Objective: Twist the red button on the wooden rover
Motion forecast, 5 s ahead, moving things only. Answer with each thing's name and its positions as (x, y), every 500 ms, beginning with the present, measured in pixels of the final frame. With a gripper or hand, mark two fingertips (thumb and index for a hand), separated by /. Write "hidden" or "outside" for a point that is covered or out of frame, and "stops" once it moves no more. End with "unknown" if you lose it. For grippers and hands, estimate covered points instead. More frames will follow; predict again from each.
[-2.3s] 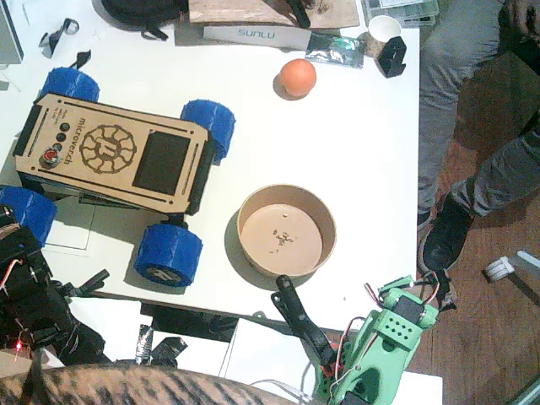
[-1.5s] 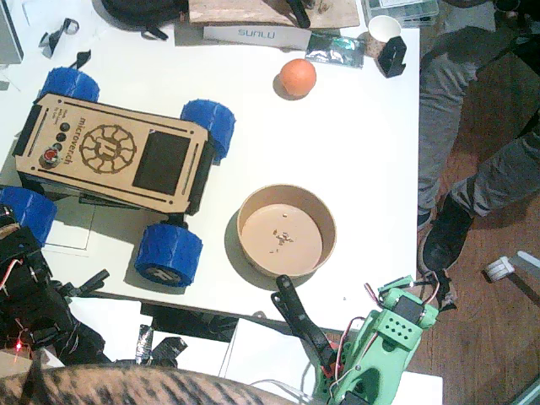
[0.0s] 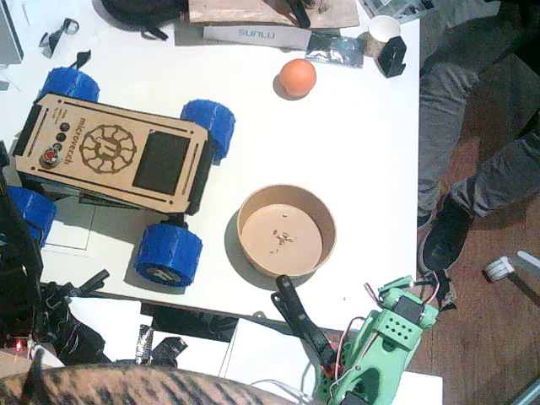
left gripper: (10, 196)/(2, 197) (15, 181)/(6, 182) (21, 167)/(9, 167) (31, 162)/(19, 161) (42, 159)/(31, 158) (49, 159)/(37, 157) (54, 160)/(40, 157) (55, 157)/(41, 154) stops
hand on the left: outside outside (523, 35)/(510, 41) (515, 54)/(501, 62) (505, 78)/(491, 87) (503, 83)/(489, 92) stops
hand on the right: outside outside outside outside (502, 85)/(492, 98) (501, 85)/(492, 97) (500, 85)/(493, 97) (501, 86)/(493, 98) (505, 88)/(496, 100) (508, 91)/(499, 102) (509, 92)/(503, 102)

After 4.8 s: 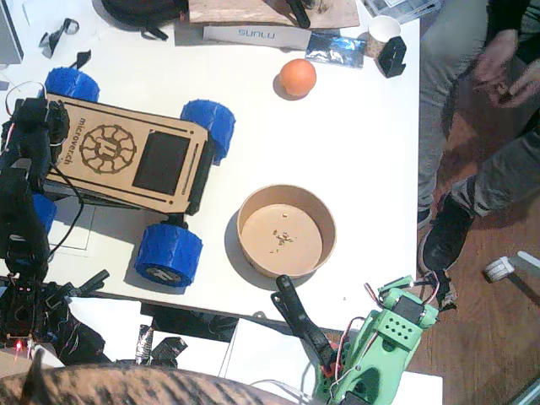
left gripper: (57, 157)/(43, 154) (57, 157)/(43, 154) (57, 157)/(44, 154) (57, 158)/(45, 153) (57, 158)/(45, 152) (57, 159)/(46, 152) (57, 159)/(47, 152) (66, 164)/(56, 156) (81, 171)/(71, 163) (75, 166)/(65, 159) (64, 158)/(52, 151)

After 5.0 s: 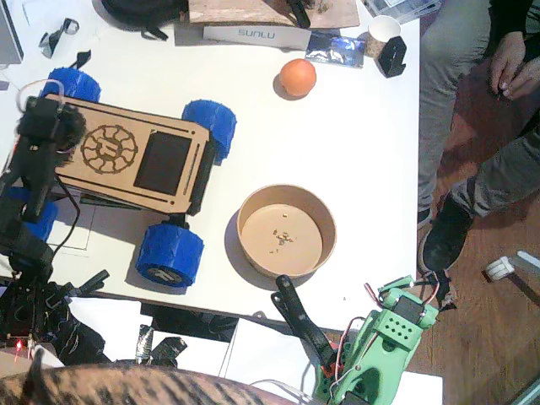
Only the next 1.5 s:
left gripper: (64, 158)/(52, 151) (23, 191)/(12, 188) (20, 228)/(11, 230) (22, 235)/(13, 237)

